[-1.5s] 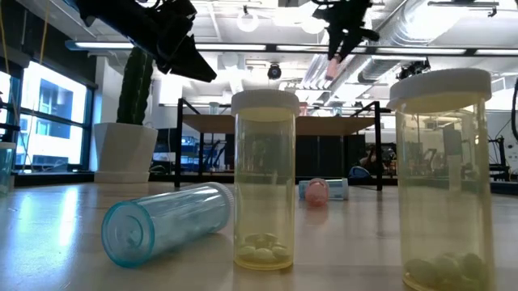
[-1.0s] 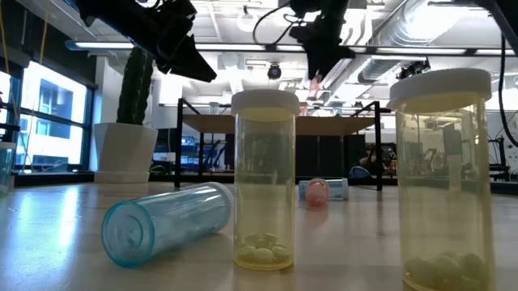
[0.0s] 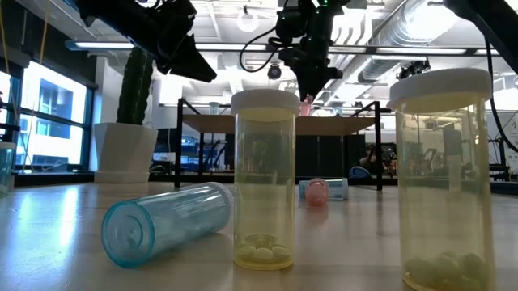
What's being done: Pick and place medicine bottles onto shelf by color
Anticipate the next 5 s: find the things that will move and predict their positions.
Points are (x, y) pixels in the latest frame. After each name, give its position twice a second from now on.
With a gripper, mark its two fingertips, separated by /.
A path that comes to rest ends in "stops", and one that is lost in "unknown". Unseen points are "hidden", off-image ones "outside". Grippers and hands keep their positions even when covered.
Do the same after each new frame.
robot's left gripper: (211, 78)/(215, 77) (211, 79)/(215, 77) (211, 79)/(215, 77) (211, 79)/(215, 77) (205, 88)/(210, 83) (180, 100)/(182, 92) (99, 116)/(96, 108) (23, 123)/(23, 117) (11, 128)/(15, 126) (6, 143)/(10, 146) (1, 153)/(5, 158)
robot's right gripper: (304, 102)/(309, 104) (304, 102)/(309, 104) (301, 102)/(309, 104) (303, 94)/(310, 96) (314, 63)/(319, 66) (332, 59)/(334, 64) (323, 85)/(326, 90) (317, 98)/(320, 104) (316, 96)/(319, 102) stops

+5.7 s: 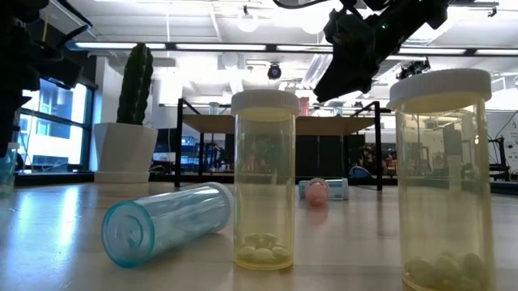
blue medicine bottle: (6, 169) (91, 124) (188, 64) (206, 63) (212, 93) (212, 99) (211, 104) stops
robot's left gripper: (3, 154)/(5, 157) (92, 115)/(92, 115) (181, 55)/(184, 55) (199, 54)/(203, 53) (205, 84)/(208, 84) (203, 91)/(207, 91) (204, 99)/(208, 99) (205, 99)/(208, 99) (204, 99)/(208, 99) (203, 99)/(208, 99) (198, 96)/(203, 96)

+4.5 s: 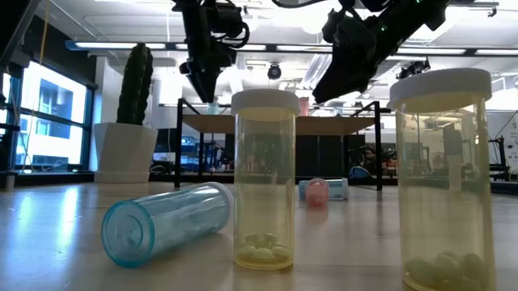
robot's left gripper: (203, 99)/(208, 99) (198, 96)/(203, 96) (194, 73)/(198, 72) (185, 69)/(188, 67) (201, 88)/(203, 82) (209, 81)/(211, 74) stops
robot's right gripper: (313, 96)/(315, 102) (314, 97)/(316, 102) (315, 95)/(316, 101) (334, 60)/(327, 74) (365, 13)/(345, 36) outside/(357, 16) outside/(376, 25) (508, 37)/(382, 82) (510, 80)/(379, 112) (513, 66)/(378, 102) (506, 85)/(369, 118)

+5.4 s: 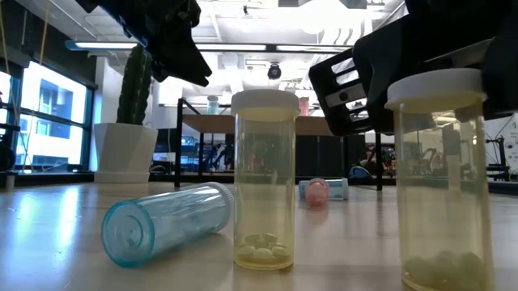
yellow medicine bottle: (441, 181) (433, 103) (350, 51) (268, 22) (266, 49) hidden hidden hidden hidden hidden hidden
robot's left gripper: (208, 83)/(211, 76) (205, 86)/(207, 79) (205, 86)/(207, 82) (205, 86)/(206, 84) (205, 86)/(206, 84) (205, 86)/(206, 84) (205, 85)/(207, 84) (205, 85)/(207, 83) (205, 85)/(207, 83) (194, 96)/(196, 94) (188, 100)/(191, 94)
robot's right gripper: (489, 99)/(390, 120) (463, 73)/(394, 94) outside (271, 1)/(274, 4) (262, 46)/(265, 49) (250, 87)/(253, 89) (249, 97)/(253, 99) (249, 99)/(253, 101) (248, 97)/(253, 100) (252, 81)/(256, 84) (261, 59)/(265, 63)

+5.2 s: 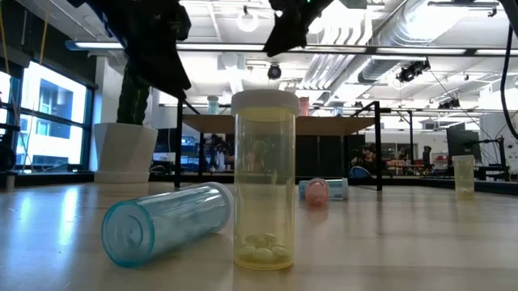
blue medicine bottle: (166, 223) (166, 223) (166, 223) (166, 223) (166, 223) (166, 223) (166, 223) (166, 223) (166, 223) (164, 223) (153, 225)
robot's left gripper: (186, 98)/(190, 90) (193, 89)/(197, 78) (192, 96)/(196, 82) (191, 43)/(192, 15) (201, 15)/outside (178, 123)/(187, 100) (173, 152)/(182, 122) (181, 178)/(193, 152) (207, 165)/(216, 132) (192, 203)/(205, 176) (178, 225)/(191, 201)
robot's right gripper: (264, 51)/(268, 56) (291, 35)/(292, 42) (313, 55)/(313, 63) (345, 68)/(347, 77) (355, 64)/(355, 75) (355, 64)/(356, 74) (351, 60)/(353, 71) stops

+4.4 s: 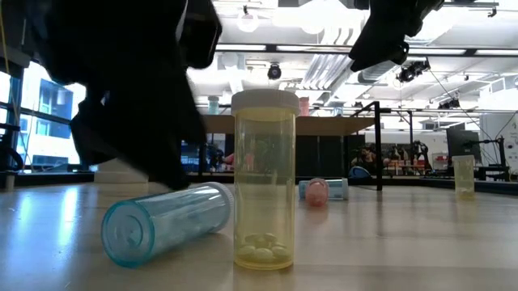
blue medicine bottle: (166, 223) (154, 224) (139, 227) (147, 227) (149, 224) (148, 220) (151, 216) (166, 203) (215, 147) (275, 89) (316, 40)
robot's left gripper: (196, 188)/(211, 156) (181, 224)/(194, 199) (160, 219)/(169, 191) (184, 200)/(199, 161) (170, 245)/(186, 217) (156, 255)/(159, 243) (160, 254)/(149, 253) (181, 227)/(174, 225) (224, 151)/(224, 148) (291, 83)/(296, 80) (314, 45)/(319, 40)
robot's right gripper: (350, 59)/(352, 70) (350, 59)/(351, 70) (350, 59)/(352, 70) (353, 56)/(353, 67) (353, 56)/(354, 67) (353, 56)/(354, 67) (353, 56)/(354, 67) (353, 56)/(354, 67) (353, 54)/(353, 66) (345, 43)/(343, 56) (334, 3)/(325, 19)

